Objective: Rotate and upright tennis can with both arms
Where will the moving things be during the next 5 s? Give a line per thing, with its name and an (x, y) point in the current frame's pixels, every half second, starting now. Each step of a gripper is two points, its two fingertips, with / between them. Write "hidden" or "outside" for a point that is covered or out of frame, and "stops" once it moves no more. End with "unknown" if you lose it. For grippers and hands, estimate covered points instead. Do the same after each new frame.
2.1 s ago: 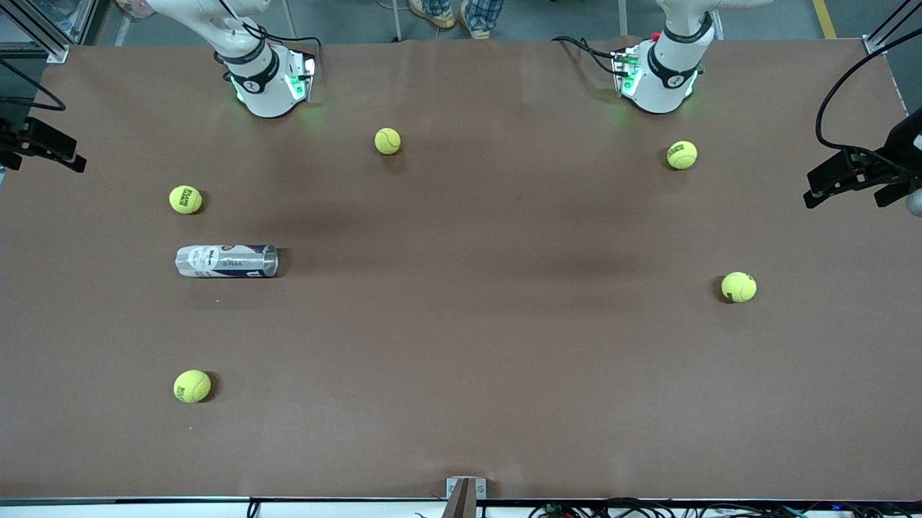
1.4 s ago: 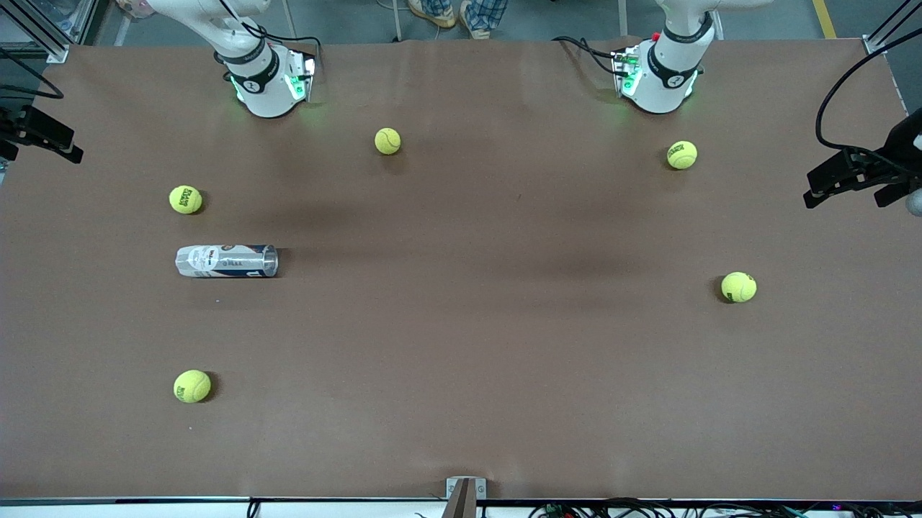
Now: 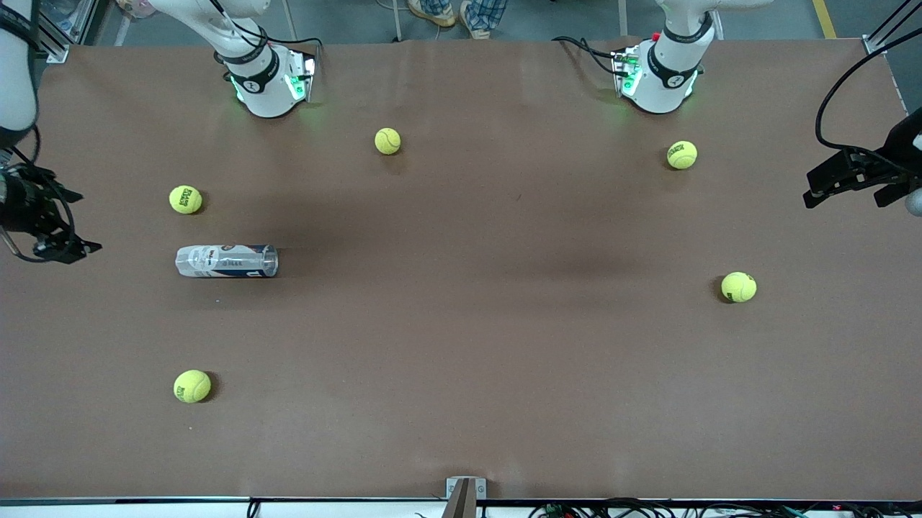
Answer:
clear tennis ball can: (226, 260) (226, 260) (226, 260) (226, 260) (226, 260) (228, 258) (242, 251) (295, 248) (376, 260) (447, 274) (494, 275)
robot's right gripper: (77, 200)/(95, 246) (127, 211)/(133, 257) (171, 230)/(172, 271) (196, 242)/(196, 279) (205, 242)/(205, 278) (210, 244)/(211, 273) (212, 241)/(215, 268) (257, 237)/(260, 267) (354, 244)/(353, 274) (431, 261)/(429, 289) (475, 265)/(477, 290)

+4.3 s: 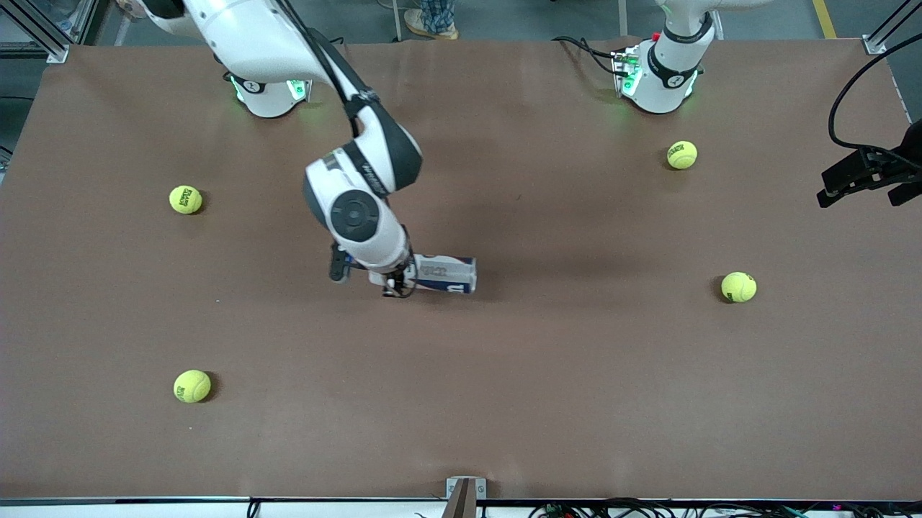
clear tennis ball can: (428, 273) (480, 275) (498, 274) (504, 274) (507, 275) (507, 276) (507, 276) (507, 276) (507, 276) (506, 280) (513, 287)
robot's left gripper: (823, 202)/(889, 200) (820, 201)/(886, 199) (810, 200)/(876, 200) (761, 213)/(822, 216) (710, 228)/(761, 232) (661, 235)/(701, 239) (608, 258)/(631, 253) (568, 263)/(577, 262) (542, 272)/(546, 273) (531, 281)/(532, 282) (537, 290)/(537, 290)
robot's right gripper: (407, 256)/(404, 285) (463, 264)/(463, 291) (480, 265)/(485, 289) (482, 260)/(491, 291) (482, 256)/(491, 290) (477, 243)/(487, 279) (423, 263)/(443, 300) (327, 291)/(359, 323) (190, 305)/(235, 321) (98, 297)/(149, 301) (62, 290)/(117, 292)

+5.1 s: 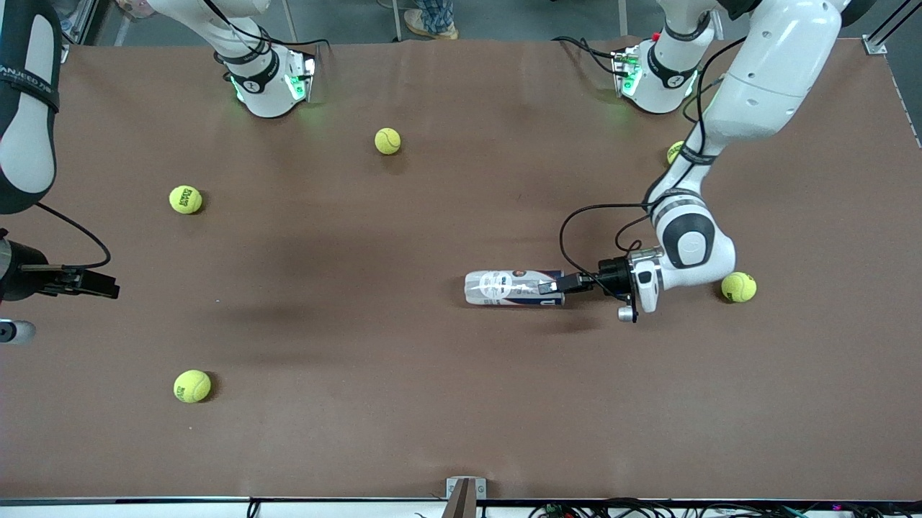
clear tennis ball can: (514, 288) (507, 269) (500, 249) (479, 229) (473, 230) (478, 240) (483, 240) stops
robot's left gripper: (539, 291)/(539, 291) (554, 281)/(554, 281) (530, 262)/(531, 261) (471, 226)/(473, 226) (456, 231)/(458, 230) (444, 237)/(459, 233) (440, 243)/(469, 234) (475, 257)/(523, 239) (606, 281)/(661, 263) (754, 251)/(818, 243) (823, 227)/(891, 226)
robot's right gripper: (59, 290)/(114, 292) (48, 272)/(104, 275) (33, 239)/(91, 241) (28, 205)/(87, 207) (29, 172)/(89, 174) (26, 164)/(86, 166) (25, 168)/(85, 168) (27, 167)/(88, 167) (27, 167)/(88, 167) (29, 165)/(89, 165) (35, 163)/(93, 162)

